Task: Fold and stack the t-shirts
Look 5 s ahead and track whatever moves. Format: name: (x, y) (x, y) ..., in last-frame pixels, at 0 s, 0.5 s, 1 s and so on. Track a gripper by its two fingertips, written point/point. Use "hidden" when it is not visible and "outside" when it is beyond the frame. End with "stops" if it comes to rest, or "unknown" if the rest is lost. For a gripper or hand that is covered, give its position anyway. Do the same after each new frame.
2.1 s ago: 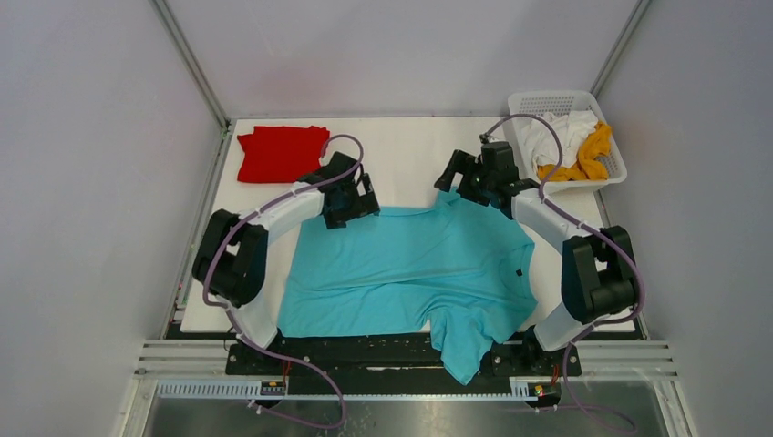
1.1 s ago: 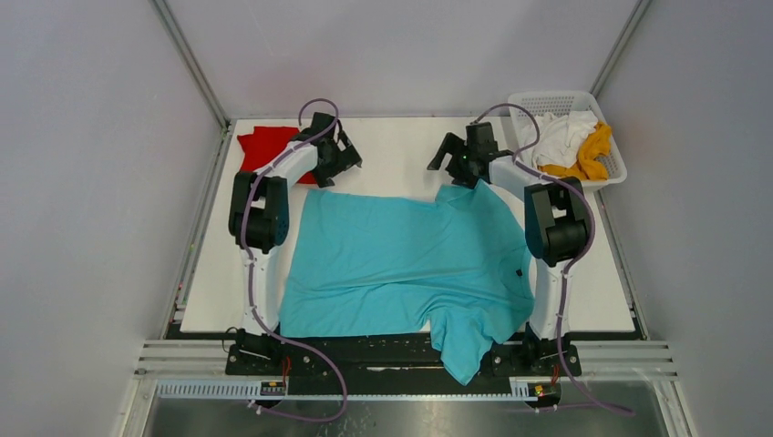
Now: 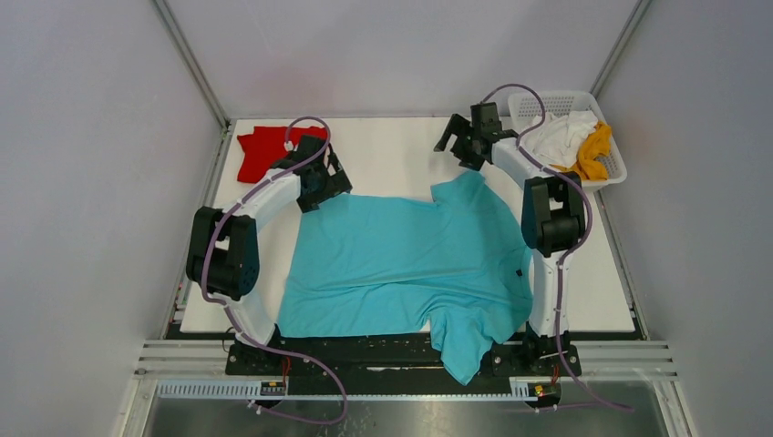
turquoise t-shirt: (414, 268) (414, 268) (415, 266) (415, 262) (415, 261) (418, 254) (424, 243) (426, 236) (424, 228) (425, 221) (426, 220)
robot's left gripper: (320, 205)/(348, 190) (329, 223)/(358, 211) (340, 209)/(368, 197) (346, 200)/(374, 187) (334, 210)/(362, 197) (338, 224)/(365, 211) (349, 198)/(375, 182) (345, 188)/(368, 170) (340, 184)/(364, 165) (319, 199)/(346, 181) (277, 269)/(303, 247)
robot's right gripper: (435, 147)/(459, 161) (455, 204)/(484, 214) (462, 183)/(488, 197) (462, 184)/(487, 199) (443, 217)/(468, 234) (437, 194)/(460, 215) (454, 165)/(472, 188) (452, 145)/(469, 168) (450, 129)/(463, 154) (449, 130)/(468, 151) (500, 171)/(525, 191)

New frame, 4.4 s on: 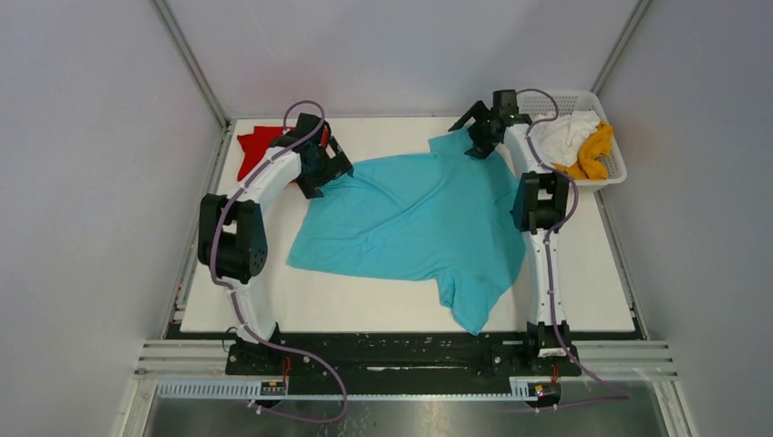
turquoise t-shirt: (425, 221) (426, 220) (427, 220) (428, 220) (426, 221) (424, 223) (424, 223) (424, 223) (419, 231) (414, 237) (413, 230)
robot's left gripper: (324, 193)/(350, 175) (278, 265)/(305, 243) (281, 271)/(296, 256) (290, 264)/(291, 263) (288, 278)/(288, 278) (286, 285)/(286, 285) (287, 285)/(287, 285) (287, 285)/(287, 285) (284, 289)/(284, 289) (281, 298)/(281, 298) (284, 262)/(284, 262)
robot's right gripper: (448, 126)/(464, 148) (497, 159)/(523, 178) (490, 207)/(514, 227) (490, 216)/(516, 236) (490, 235)/(518, 252) (466, 283)/(497, 289) (462, 324)/(482, 323) (468, 326)/(475, 326) (486, 324)/(486, 324) (497, 333)/(497, 333) (489, 285)/(489, 285)

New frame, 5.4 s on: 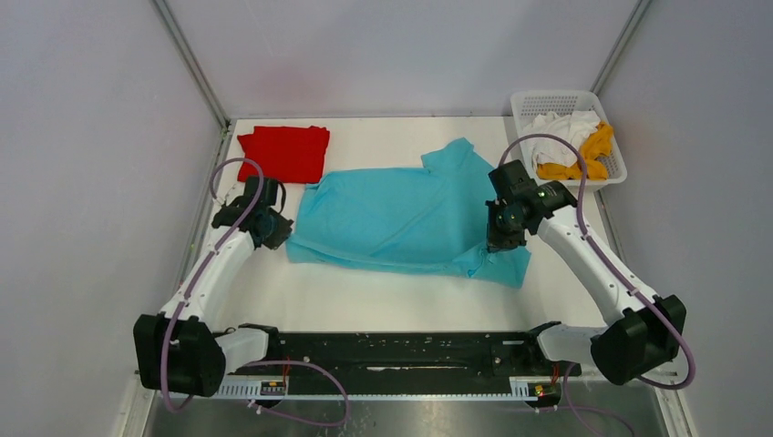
turquoise t-shirt: (414, 217) (415, 214) (415, 213) (418, 212) (417, 240) (415, 262) (414, 271) stops
robot's left gripper: (285, 235)/(285, 235) (287, 224)/(288, 224) (278, 224)/(302, 200) (306, 245)/(332, 226) (302, 275)/(328, 255) (293, 301)/(320, 279) (289, 297)/(317, 274) (280, 226)/(309, 206) (293, 213)/(320, 197) (299, 214)/(323, 199) (304, 213)/(324, 201)
robot's right gripper: (491, 249)/(491, 249) (484, 213)/(485, 213) (461, 204)/(493, 209) (448, 227)/(476, 238) (454, 257)/(480, 272) (466, 289)/(495, 306) (472, 268)/(502, 282) (461, 188)/(493, 197) (449, 167)/(478, 177) (449, 183)/(473, 193) (460, 197)/(462, 198)

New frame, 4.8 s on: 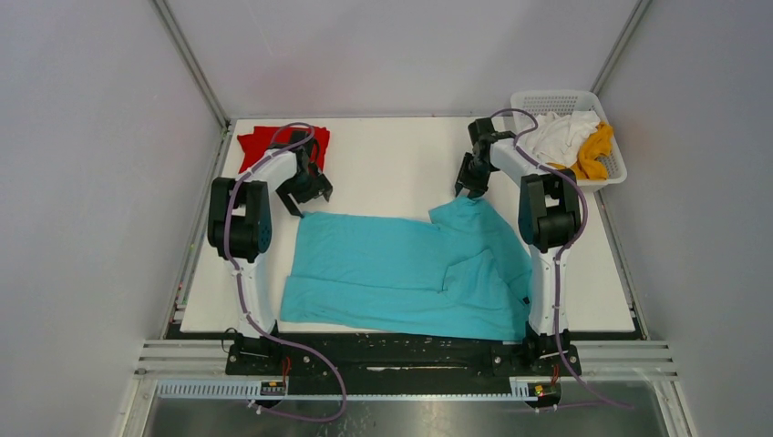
robot's left gripper: (303, 214)/(325, 200) (302, 211)/(321, 199) (297, 210)/(314, 199) (301, 219)/(314, 211) (308, 215)/(308, 215) (300, 216)/(300, 216) (301, 210)/(301, 210) (303, 229)/(303, 229) (294, 252)/(294, 252) (291, 250)/(291, 250) (265, 274)/(293, 252)
robot's right gripper: (456, 194)/(466, 198) (462, 198)/(462, 198) (465, 193)/(465, 193) (464, 198)/(464, 198) (466, 190)/(466, 190) (456, 164)/(456, 164) (462, 191)/(462, 191) (473, 219)/(473, 219) (492, 254)/(492, 254) (493, 264)/(493, 264) (470, 307)/(503, 310)

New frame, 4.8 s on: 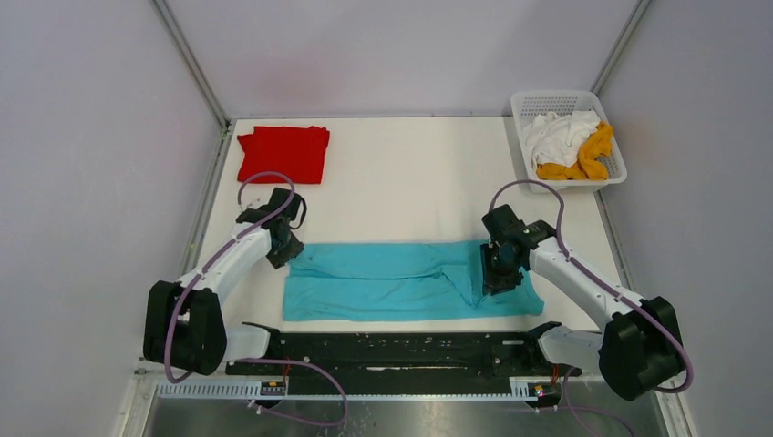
turquoise t-shirt: (413, 281) (413, 281) (413, 281) (413, 281) (412, 280) (400, 261) (397, 235) (401, 225) stops
robot's left gripper: (283, 262)/(292, 256) (276, 251)/(304, 228) (294, 266)/(322, 246) (292, 263)/(320, 243) (321, 274)/(353, 263) (335, 284)/(365, 272) (387, 286)/(417, 274) (418, 279)/(450, 271) (352, 285)/(384, 279) (339, 306)/(364, 300) (361, 314)/(371, 312)
robot's right gripper: (483, 292)/(491, 293) (451, 279)/(482, 283) (427, 264)/(456, 268) (405, 321)/(430, 313) (439, 281)/(469, 287) (422, 220)/(449, 234) (387, 168)/(411, 179) (386, 150)/(410, 156) (438, 160)/(468, 165) (430, 281)/(455, 289) (431, 309)/(445, 315)

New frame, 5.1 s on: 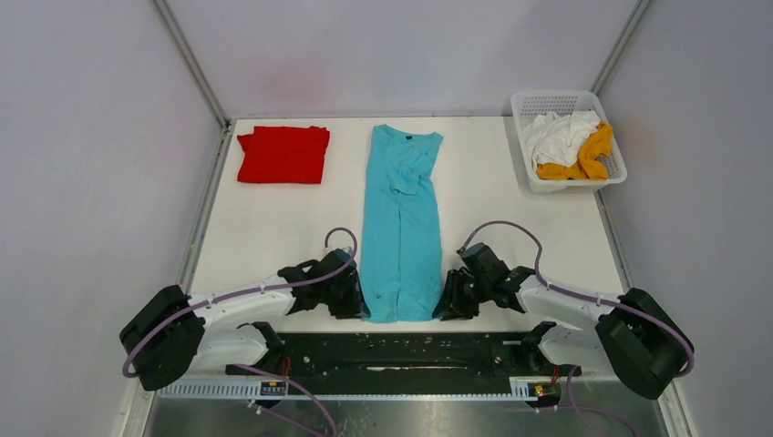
turquoise t-shirt: (401, 225) (402, 229) (402, 236) (402, 217) (402, 206) (402, 203) (402, 203) (402, 203) (402, 203) (402, 203) (400, 237)
robot's left gripper: (365, 315)/(370, 314) (367, 323)/(367, 323) (372, 322)/(372, 322) (380, 260)/(380, 260) (378, 219)/(378, 219) (369, 213)/(382, 206) (347, 230)/(374, 217) (339, 275)/(367, 261) (359, 267)/(375, 258) (371, 263)/(371, 263) (361, 296)/(361, 296)
robot's right gripper: (433, 315)/(441, 318) (438, 326)/(438, 326) (435, 327)/(435, 327) (432, 267)/(432, 267) (435, 226)/(435, 226) (432, 210)/(433, 211) (437, 223)/(461, 235) (440, 259)/(464, 271) (428, 259)/(446, 269) (436, 268)/(439, 269) (443, 302)/(443, 302)

